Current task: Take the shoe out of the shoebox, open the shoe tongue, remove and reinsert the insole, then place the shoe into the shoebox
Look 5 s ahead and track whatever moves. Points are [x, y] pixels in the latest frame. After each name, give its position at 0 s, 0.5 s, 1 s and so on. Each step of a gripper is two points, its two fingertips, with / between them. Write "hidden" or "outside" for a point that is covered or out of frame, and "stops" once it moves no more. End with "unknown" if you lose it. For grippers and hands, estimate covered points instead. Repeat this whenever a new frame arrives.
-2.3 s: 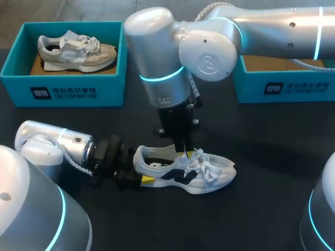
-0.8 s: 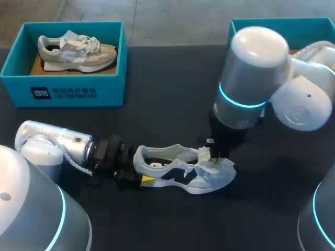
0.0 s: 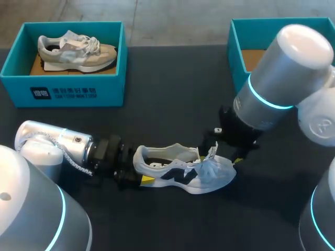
robot's right gripper: [203, 159]/[230, 161] [185, 149]/[214, 143] [175, 145]/[182, 139] [172, 144]/[172, 144] [176, 147]/[176, 147] [171, 151]/[171, 151] [169, 152]/[169, 152] [170, 160]/[170, 160] [175, 164]/[175, 164] [178, 165]/[178, 165] [181, 170]/[183, 161]

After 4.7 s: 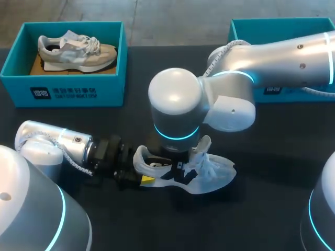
robot's right gripper: [180, 166]/[180, 166] [181, 170]/[183, 161] [180, 172]/[183, 164] [180, 173]/[182, 166] [178, 177]/[180, 172] [177, 176]/[178, 174] [176, 171]/[176, 170] [178, 167]/[178, 166] [181, 163]/[181, 163] [184, 165]/[184, 165] [178, 164]/[179, 156]

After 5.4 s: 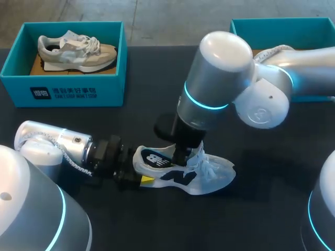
black insole: [183, 168] [183, 168] [183, 168] [183, 168] [183, 168] [183, 168] [182, 168] [182, 168] [181, 167] [179, 165] [176, 163]
robot's right gripper: [175, 165]/[177, 157] [172, 163]/[174, 155] [169, 158]/[171, 150] [167, 157]/[168, 152] [165, 159]/[166, 152] [164, 160]/[166, 154] [162, 161]/[163, 155] [160, 161]/[161, 156] [158, 159]/[158, 158] [156, 156]/[156, 155] [156, 153]/[156, 152]

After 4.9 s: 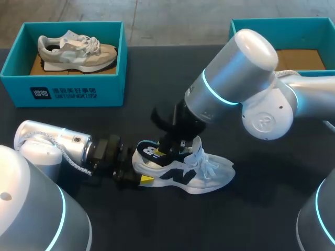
black insole: [177, 164] [173, 159] [168, 154] [164, 148] [161, 138] [161, 127] [165, 123] [171, 115] [183, 112] [199, 110] [211, 106]
robot's right gripper: [157, 154]/[157, 153] [156, 146]/[157, 145] [152, 142]/[153, 141] [147, 137]/[147, 136] [145, 125]/[145, 124] [148, 110]/[148, 109] [150, 106]/[151, 105] [160, 94]/[160, 94] [180, 95]/[180, 94] [203, 93]/[203, 93] [212, 86]/[212, 85]

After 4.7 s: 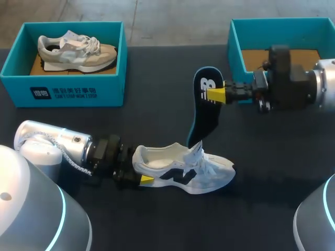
black insole: [206, 108] [214, 105] [222, 105] [230, 108] [235, 107] [238, 107] [243, 111] [248, 117] [252, 123] [254, 127] [255, 132]
robot's right gripper: [207, 94]/[207, 93] [216, 79]/[216, 78] [228, 79]/[228, 79] [234, 80]/[234, 79] [236, 72]/[236, 72] [238, 71]/[238, 71] [244, 74]/[245, 74] [252, 85]/[252, 85] [248, 93]/[248, 93] [249, 99]/[249, 99] [250, 102]/[250, 102]

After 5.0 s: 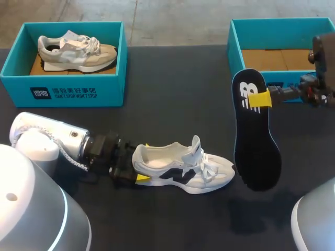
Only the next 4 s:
robot's left gripper: [154, 155]/[149, 178] [144, 150]/[138, 174] [137, 145]/[130, 170] [135, 138]/[125, 163] [137, 134]/[127, 157] [138, 133]/[128, 156] [143, 129]/[132, 153] [159, 127]/[148, 151] [171, 132]/[163, 155]

